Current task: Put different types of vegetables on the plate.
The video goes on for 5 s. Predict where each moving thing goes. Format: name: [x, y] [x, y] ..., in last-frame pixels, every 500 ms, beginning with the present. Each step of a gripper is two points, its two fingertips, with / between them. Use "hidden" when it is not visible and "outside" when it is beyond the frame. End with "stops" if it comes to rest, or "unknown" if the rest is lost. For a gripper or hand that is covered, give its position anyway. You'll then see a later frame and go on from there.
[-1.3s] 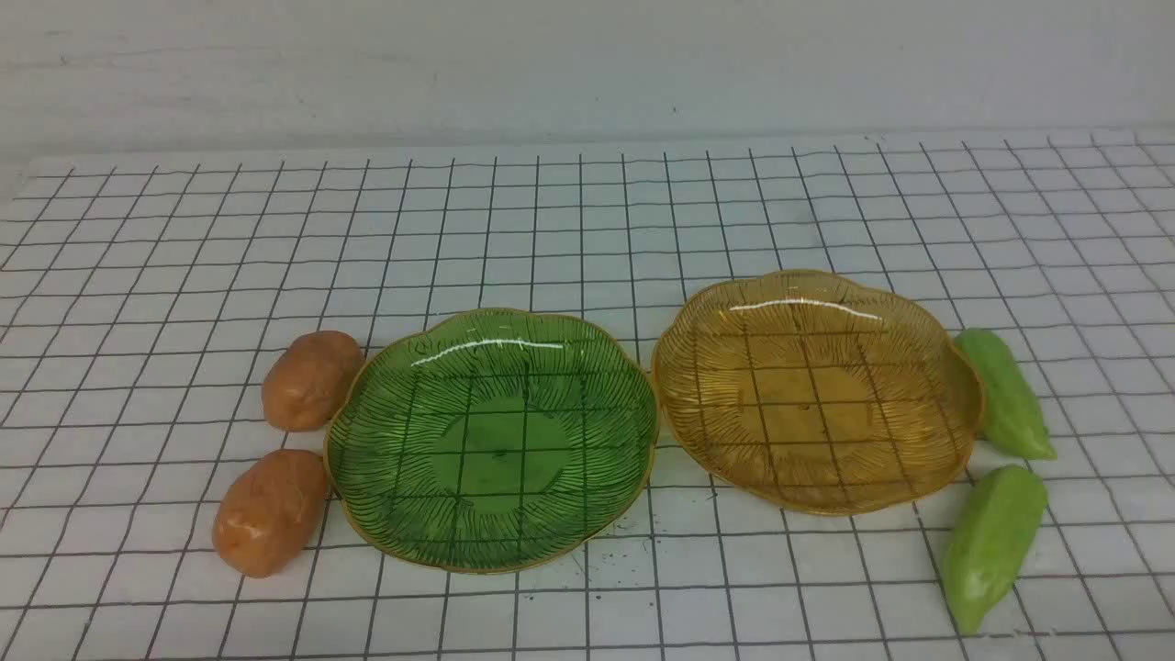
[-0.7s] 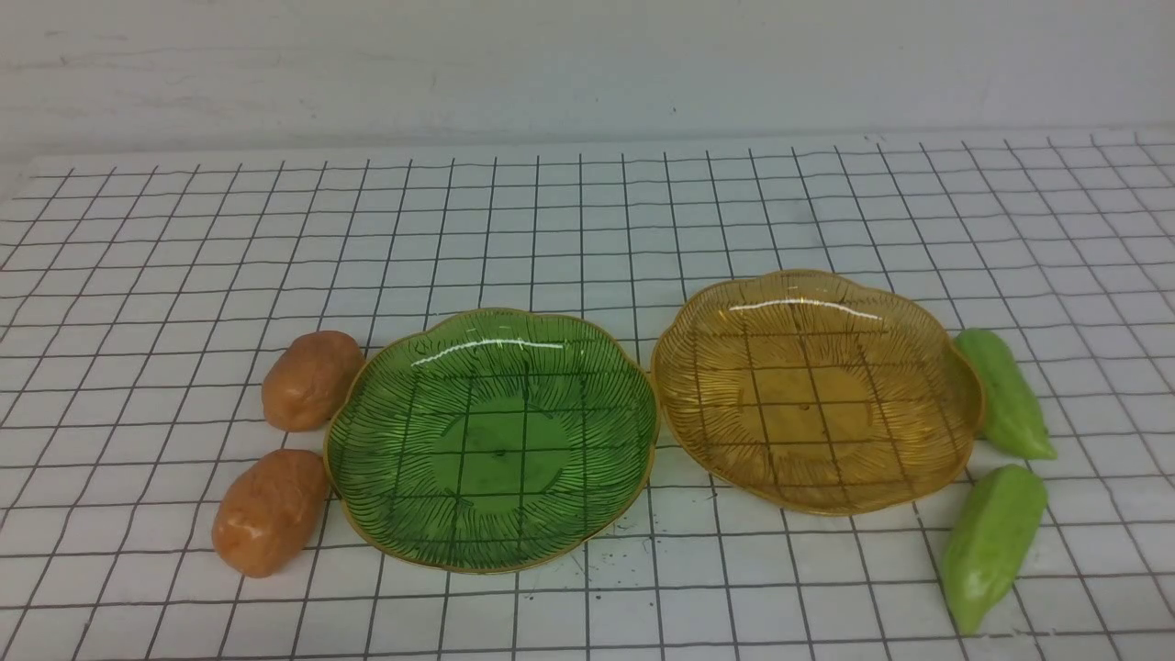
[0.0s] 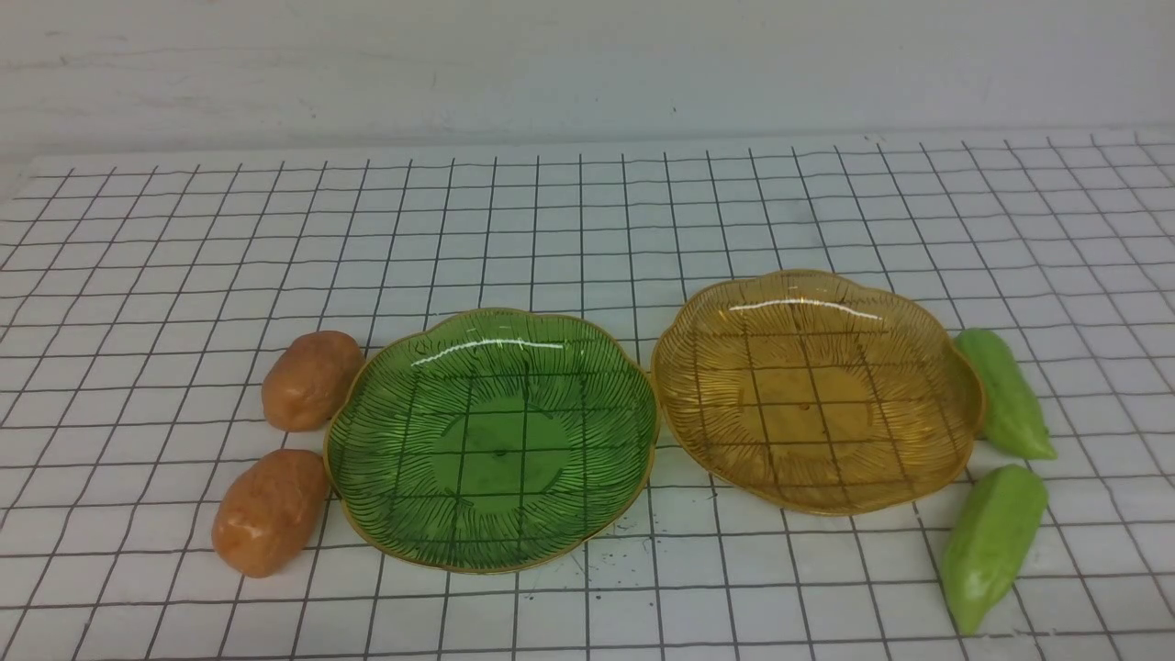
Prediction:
green gourd: [993, 545] [993, 545] [993, 545] [993, 545] [993, 545] [1007, 545] [1041, 545] [1125, 514] [857, 308] [829, 333] [808, 330]
robot's left gripper: outside [142, 644]/[142, 644] [134, 559]/[134, 559] outside outside outside outside outside outside outside outside
robot's right gripper: outside outside outside outside [1052, 535]/[1123, 550] [978, 521]/[1072, 545] [1003, 547]/[1085, 559] [1083, 527]/[1152, 529] [824, 326]/[873, 328] [806, 356]/[878, 349] [979, 324]/[1065, 323]

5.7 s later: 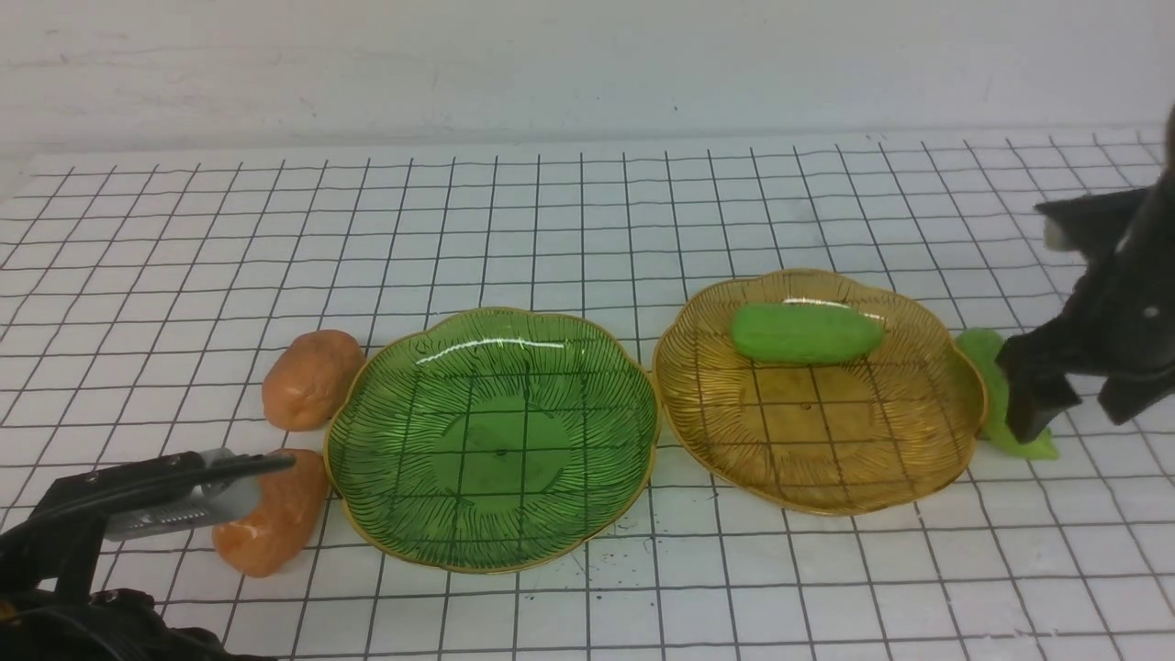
brown potato: [272, 512] [272, 512] [272, 512] [272, 512] [272, 512] [272, 512] [272, 512] [274, 509] [260, 452] [343, 379] [512, 399]
green gourd: [1002, 393] [1002, 393] [1021, 389] [1083, 317] [873, 358] [814, 405] stops
robot's left gripper: outside outside outside outside outside [205, 540]/[240, 538] [164, 520]/[257, 514] [208, 552]/[296, 551] [205, 561]/[273, 561] [340, 414]/[409, 399] [471, 449]/[552, 436]
robot's right gripper: [1024, 430]/[1106, 413] [1003, 466]/[1077, 440] [1034, 443]/[1075, 426] [1102, 376]/[1157, 371] [861, 421]/[904, 407] [837, 410]/[920, 389] [987, 453]/[990, 453] [1038, 501]/[1038, 501] [1038, 501]/[1038, 501] [1023, 503]/[1023, 503] [1021, 503]/[1021, 503]

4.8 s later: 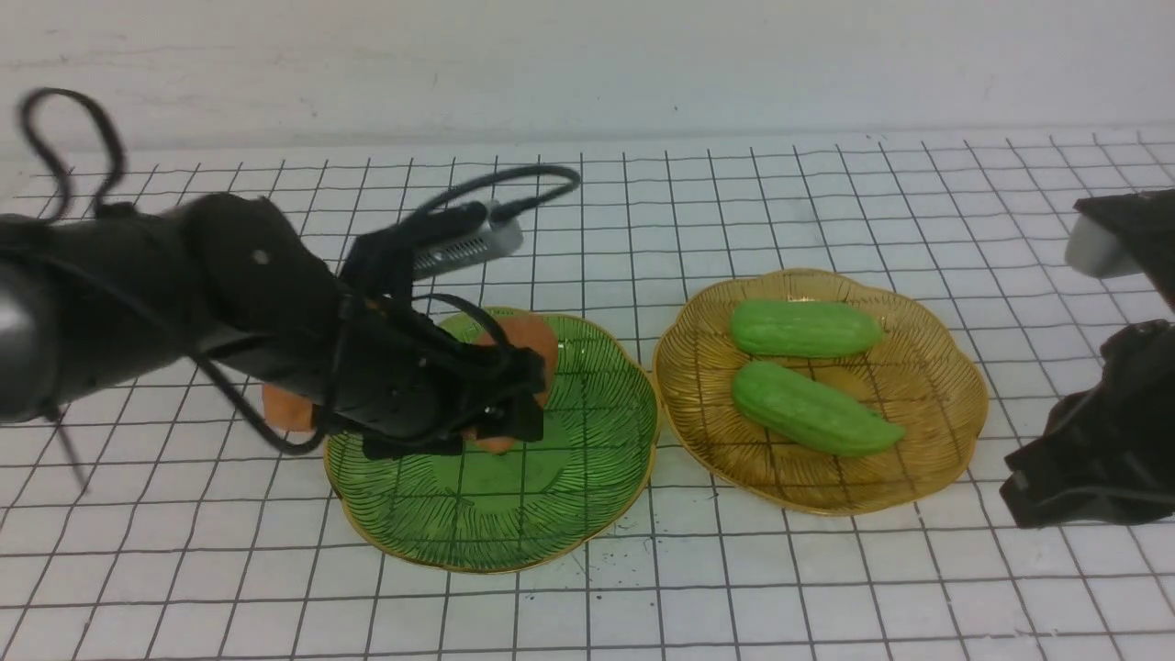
brown potato: [509, 382] [517, 425] [525, 468] stops
brown potato: [312, 380] [312, 380] [312, 380] [305, 380] [306, 372] [358, 354] [466, 400] [481, 391] stops
robot's left gripper: [472, 438]/[536, 426] [443, 411]/[532, 404] [252, 314]/[325, 301] [298, 355]/[364, 352] [273, 343]/[332, 347] [373, 354]/[432, 350] [431, 368]/[509, 371] [436, 360]/[497, 364] [468, 300]/[469, 300] [467, 300]/[467, 300] [455, 301]/[455, 301]
robot's right gripper: [1021, 503]/[1021, 503] [1021, 503]/[1021, 503] [1021, 503]/[1021, 503] [1021, 503]/[1021, 503] [1021, 503]/[1021, 503] [1018, 498]/[1018, 498] [1030, 494]/[1030, 494] outside outside outside outside

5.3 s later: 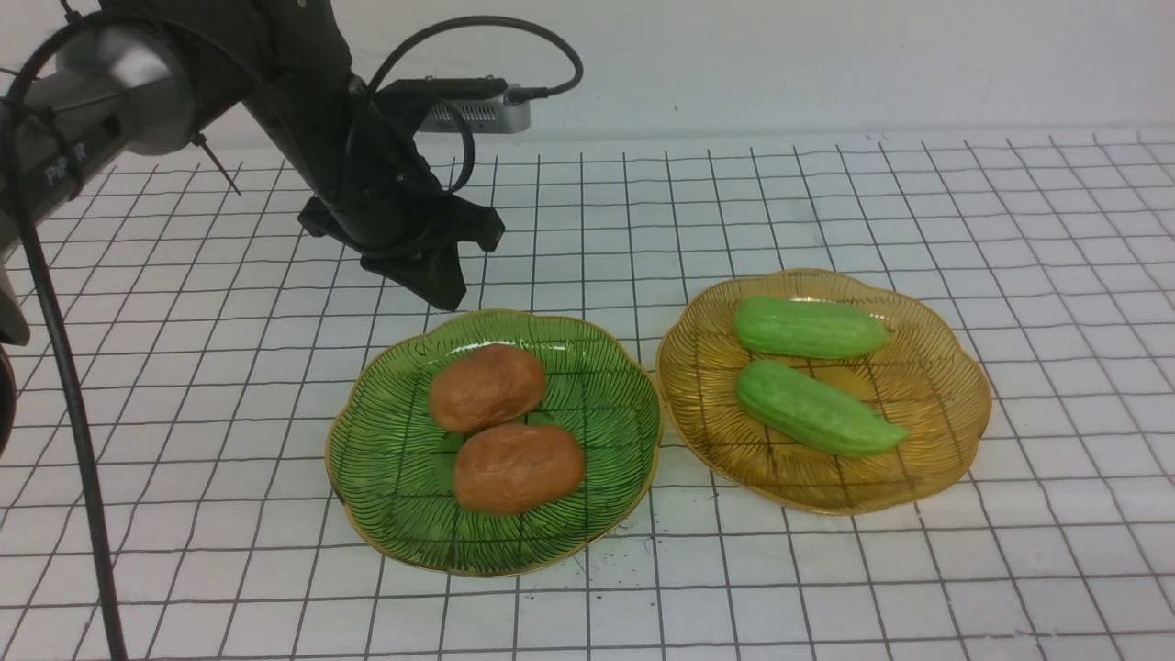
robot's left gripper: [454, 299]/[454, 299] [408, 128]/[408, 128] [245, 306]/[245, 306] outside [105, 597]/[105, 597] [105, 576]/[105, 576] [75, 625]/[75, 625] outside stops

